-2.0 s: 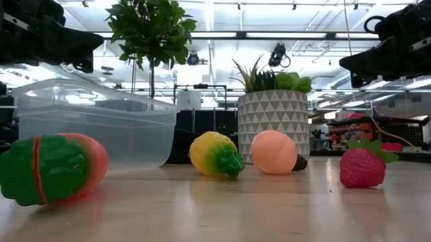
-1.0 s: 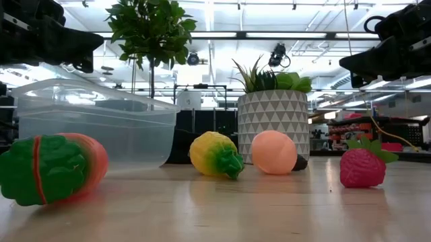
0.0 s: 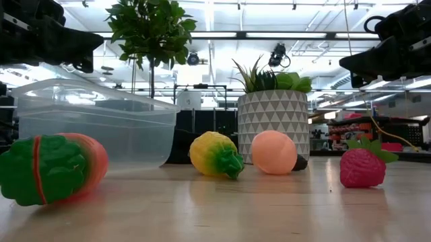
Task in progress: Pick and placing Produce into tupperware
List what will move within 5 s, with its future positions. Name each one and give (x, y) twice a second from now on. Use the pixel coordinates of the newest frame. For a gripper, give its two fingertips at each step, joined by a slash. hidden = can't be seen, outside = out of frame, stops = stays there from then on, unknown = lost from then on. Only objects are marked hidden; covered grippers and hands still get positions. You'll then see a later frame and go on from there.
robot's left gripper: (103, 41)/(101, 40) (103, 41)/(101, 40) (103, 41)/(101, 40) (103, 41)/(101, 40) (103, 42)/(101, 40) (103, 41)/(101, 40) (103, 38)/(101, 37) outside outside outside outside
robot's right gripper: (340, 64)/(339, 65) (340, 64)/(339, 65) (340, 64)/(339, 65) (340, 64)/(339, 65) (339, 44)/(337, 45) (338, 9)/(337, 11) outside outside outside outside outside

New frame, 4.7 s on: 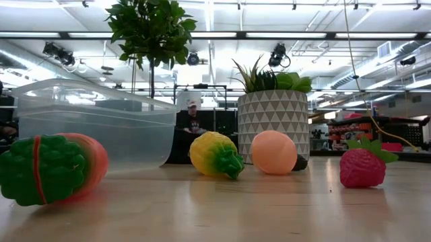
toy orange: hidden hidden hidden hidden hidden hidden hidden hidden hidden (328, 14) (214, 22)
robot's right gripper: outside outside outside outside outside outside outside outside outside (298, 10)/(287, 38) (205, 27)/(204, 50)

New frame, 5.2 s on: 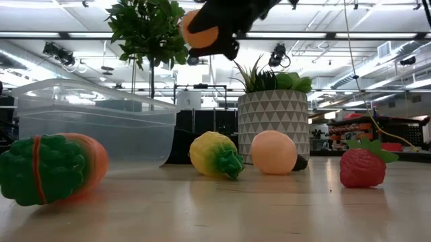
toy orange: (200, 29) (158, 18) (121, 44) (125, 73) (136, 87) (141, 90) (148, 99) (147, 101) (135, 146) (140, 146) (142, 146)
robot's right gripper: (188, 31)/(189, 55) (141, 20)/(147, 44) (105, 47)/(115, 68) (110, 82)/(120, 98) (129, 101)/(136, 111) (134, 105)/(140, 113) (138, 107)/(143, 115) (133, 97)/(138, 106) (141, 85)/(146, 96) (248, 14)/(241, 41) (366, 51)/(358, 80)

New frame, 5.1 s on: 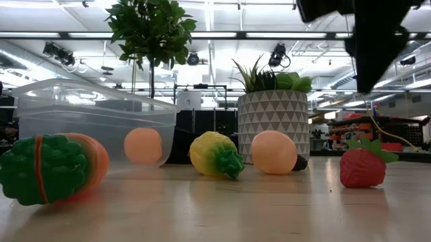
red toy strawberry: (365, 164) (365, 164) (365, 164) (365, 164) (365, 164) (364, 164) (364, 164) (336, 138) (209, 33) (158, 53) (138, 60)
robot's right gripper: (367, 70)/(367, 95) (360, 128)/(356, 141) (386, 138)/(365, 149) (393, 153)/(368, 164) (402, 153)/(376, 165) (401, 160)/(378, 169) (404, 173)/(391, 177) (400, 155)/(400, 155) (214, 43)/(214, 43) (170, 56)/(170, 56) (150, 61)/(150, 61)

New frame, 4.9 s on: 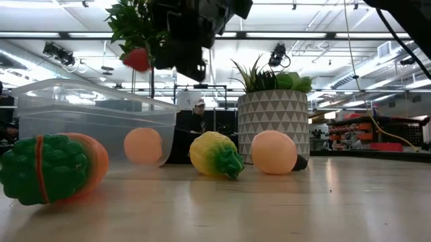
red toy strawberry: (139, 58) (132, 65) (134, 81) (138, 86) (137, 86) (137, 87) (137, 90) (137, 91) hidden hidden hidden
robot's right gripper: (157, 65)/(157, 65) (145, 72)/(145, 72) (146, 87)/(146, 87) (152, 93)/(152, 93) (150, 90)/(150, 90) (150, 89)/(150, 89) (149, 87)/(150, 89) (148, 87)/(151, 89) (155, 85)/(161, 94) (241, 37)/(241, 45) (336, 75)/(339, 82)

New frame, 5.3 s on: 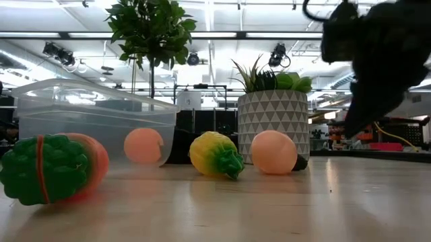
small dark toy berry: (296, 163) (296, 163) (296, 163) (296, 163) (296, 163) (295, 163) (286, 136) (231, 80) (181, 54) (143, 52) (132, 63)
toy peach: (274, 153) (274, 153) (274, 153) (272, 153) (267, 153) (263, 153) (253, 152) (261, 153) (266, 153) stops
yellow toy pineapple: (215, 155) (215, 155) (215, 155) (215, 155) (215, 155) (215, 155) (209, 155) stops
robot's right gripper: (347, 133)/(346, 138) (312, 162)/(313, 161) (299, 162)/(299, 159) (294, 158)/(293, 157) (296, 174)/(295, 172) (289, 173)/(289, 172) (282, 151)/(280, 152) (222, 73)/(222, 77) (179, 47)/(179, 52) (135, 51)/(137, 56) (124, 63)/(126, 68)

